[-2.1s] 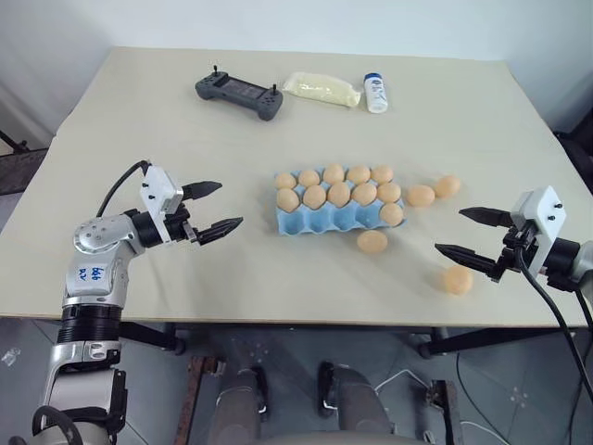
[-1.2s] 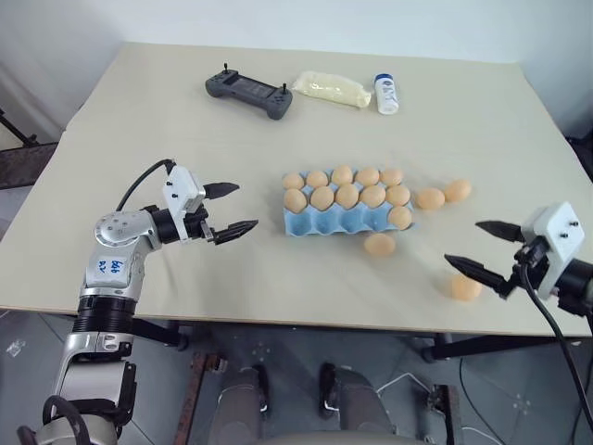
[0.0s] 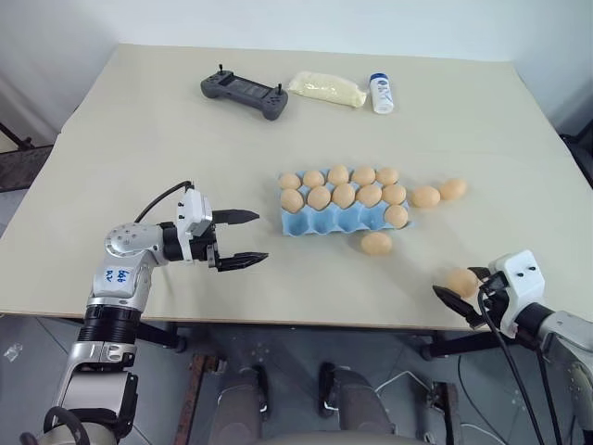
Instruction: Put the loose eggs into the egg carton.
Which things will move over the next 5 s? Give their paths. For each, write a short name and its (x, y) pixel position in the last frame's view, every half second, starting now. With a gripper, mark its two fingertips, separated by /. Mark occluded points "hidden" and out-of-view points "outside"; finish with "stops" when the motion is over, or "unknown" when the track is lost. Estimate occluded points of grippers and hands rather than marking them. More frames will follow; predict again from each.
brown egg: (461, 283) (461, 256) (411, 219) (366, 210) (366, 213) (366, 212) (368, 213) (368, 213) (368, 213) (364, 212) (362, 212)
brown egg: (376, 244) (372, 242) (369, 241) (367, 240) (369, 240) (369, 240) (369, 240) (367, 240) (368, 242) (355, 209) (335, 201)
brown egg: (453, 189) (448, 187) (445, 185) (441, 183) hidden (444, 185) (446, 185) (446, 185) (446, 185) (443, 183) (440, 182)
brown egg: (425, 197) (421, 196) hidden hidden (415, 192) (417, 193) (419, 194) (419, 194) (419, 194) (415, 192) (414, 192)
left gripper: (259, 216)/(269, 254) (257, 215)/(268, 253) (254, 211)/(267, 250) (251, 208)/(265, 247) (253, 207)/(266, 245) (254, 207)/(268, 245) (255, 207)/(268, 245) (252, 210)/(265, 248) (248, 214)/(263, 251) (249, 211)/(264, 249) (250, 206)/(266, 245)
right gripper: (466, 269)/(433, 286) (468, 246)/(435, 257) (419, 205)/(390, 221) (377, 187)/(352, 209) (407, 188)/(378, 216) (468, 233)/(437, 261) (401, 239)/(376, 266) (378, 234)/(354, 258) (371, 230)/(349, 250) (355, 195)/(334, 216) (336, 182)/(312, 205)

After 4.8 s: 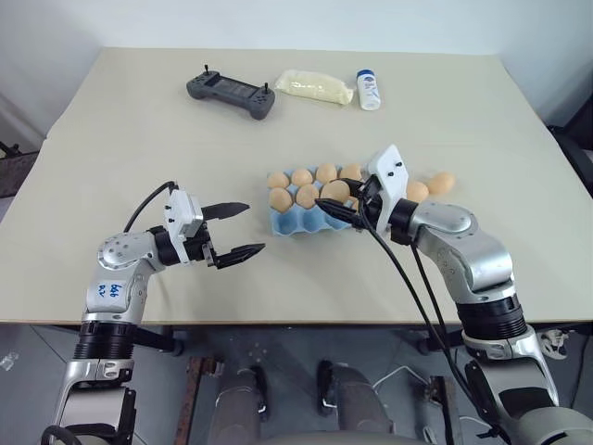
brown egg: (363, 212) (361, 212) (363, 212) (360, 212) (359, 212) (359, 212) (354, 211) (352, 210) (351, 210) (351, 210) hidden
brown egg: (335, 194) (335, 211) (336, 215) (333, 214) (333, 214) (333, 215) (328, 214) stops
brown egg: (441, 183) (438, 182) (440, 183) (438, 182) (437, 182) (437, 183) (430, 183) (427, 182) (431, 178) (414, 181) (369, 193)
brown egg: (415, 192) (411, 191) (412, 192) (411, 191) (411, 191) (412, 191) (406, 189) (402, 188) (402, 189) stops
right gripper: (337, 180)/(314, 199) (334, 185)/(309, 212) (393, 189)/(366, 221) (467, 211)/(435, 240) (473, 180)/(436, 198) (469, 149)/(431, 162) (458, 155)/(424, 166) (450, 162)/(417, 167) (444, 167)/(412, 169) (423, 173)/(394, 177) (375, 182)/(350, 194)

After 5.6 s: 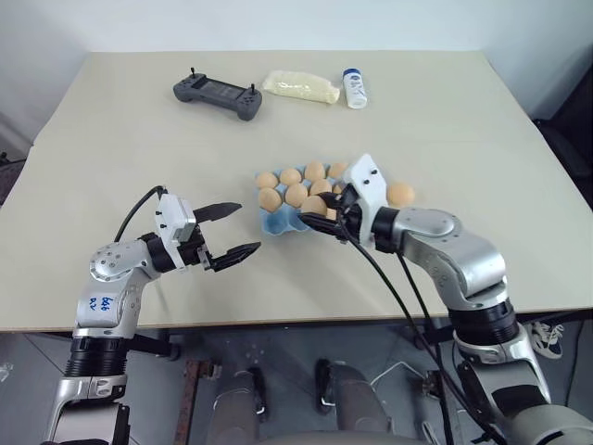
brown egg: (314, 208) (304, 211) (300, 217) (300, 219) (304, 219) (306, 220) (305, 219) (304, 218) (299, 218) stops
brown egg: (400, 195) (401, 195) (403, 195) (403, 195) (406, 197) (407, 197) (406, 197) (410, 189) (407, 187) (407, 181) (380, 146)
left gripper: (242, 205)/(261, 243) (242, 203)/(261, 241) (240, 202)/(260, 240) (244, 201)/(262, 239) (241, 206)/(259, 244) (225, 213)/(244, 249) (225, 210)/(246, 248) stops
right gripper: (318, 194)/(297, 215) (310, 188)/(287, 212) (306, 181)/(282, 211) (357, 196)/(331, 225) (462, 228)/(434, 257) (456, 188)/(421, 206) (437, 170)/(402, 179) (429, 179)/(394, 189) (421, 179)/(388, 187) (420, 174)/(390, 181) (395, 139)/(362, 150)

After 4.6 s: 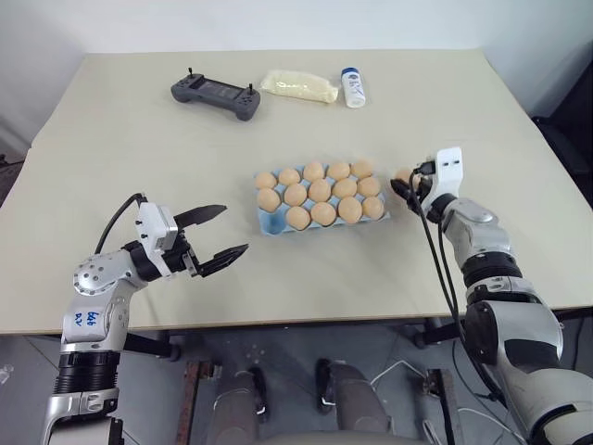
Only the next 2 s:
brown egg: (407, 180) (354, 159) (273, 206) (271, 220) (274, 221)
left gripper: (227, 207)/(248, 245) (225, 209)/(247, 246) (219, 212)/(241, 247) (214, 207)/(238, 241) (213, 198)/(239, 230)
right gripper: (420, 173)/(391, 180) (368, 151)/(337, 163) (281, 192)/(257, 210) (278, 183)/(255, 210) (344, 192)/(326, 228)

